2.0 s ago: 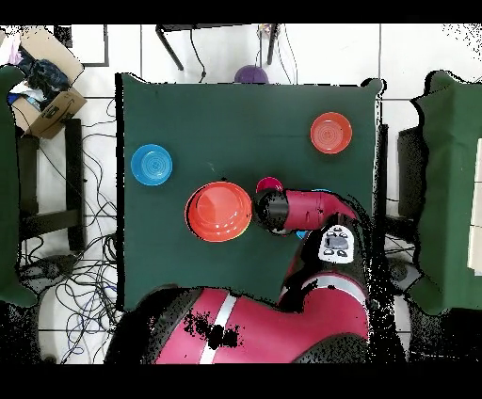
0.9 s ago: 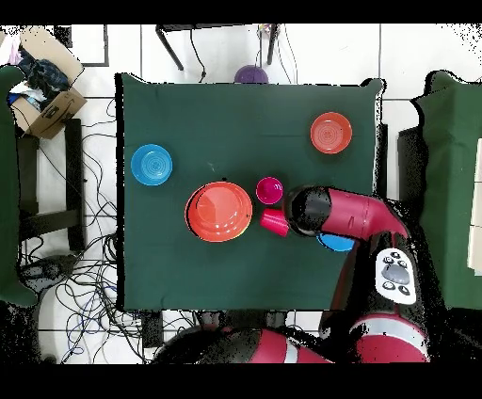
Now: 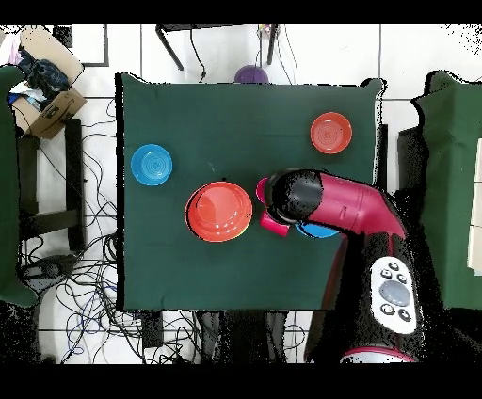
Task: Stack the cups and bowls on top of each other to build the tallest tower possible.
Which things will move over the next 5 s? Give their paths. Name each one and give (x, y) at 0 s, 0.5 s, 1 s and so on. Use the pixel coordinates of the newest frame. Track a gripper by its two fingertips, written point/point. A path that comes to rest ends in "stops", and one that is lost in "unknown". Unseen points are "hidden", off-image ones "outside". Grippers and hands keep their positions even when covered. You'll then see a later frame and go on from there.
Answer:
large blue bowl: (319, 206) (296, 201) (268, 202) (256, 205) (258, 215) (252, 219) (238, 222) (217, 225) (210, 229) (217, 225) (224, 223)
gripper: (300, 193)/(300, 193) (270, 189)/(270, 189) (245, 191)/(245, 191) (232, 192)/(232, 192) (237, 207)/(237, 207) (235, 213)/(235, 213) (212, 216)/(212, 216) (193, 222)/(193, 222) (190, 215)/(190, 215) (194, 209)/(194, 209) (200, 209)/(207, 213)

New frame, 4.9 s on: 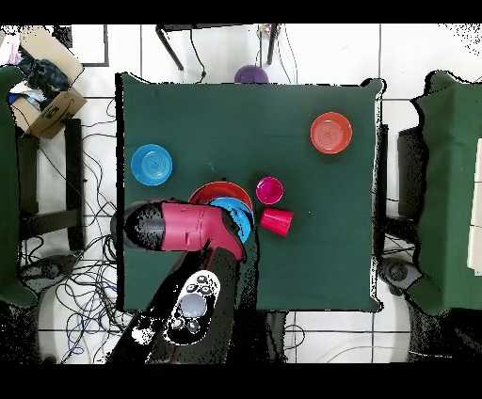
gripper: (200, 210)/(200, 210) (201, 208)/(215, 215) (213, 203)/(227, 211) (239, 181)/(253, 192) (262, 156)/(275, 167) (285, 135)/(298, 147) (303, 123)/(315, 135) (299, 114)/(312, 125) (298, 98)/(311, 108) (297, 80)/(312, 87) (291, 73)/(307, 77)

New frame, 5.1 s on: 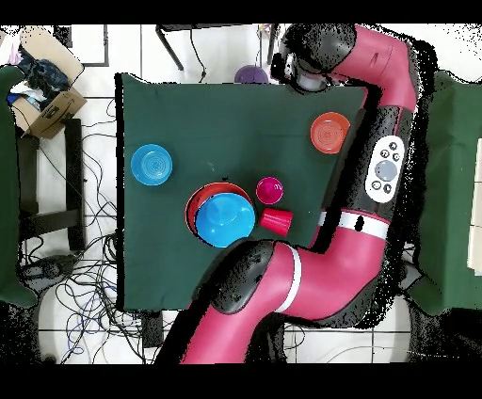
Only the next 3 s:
gripper: (293, 75)/(309, 79) (306, 82)/(322, 86) (312, 99)/(328, 101) (311, 110)/(326, 112) (315, 108)/(330, 110) (313, 115)/(327, 117) (307, 120)/(321, 122)

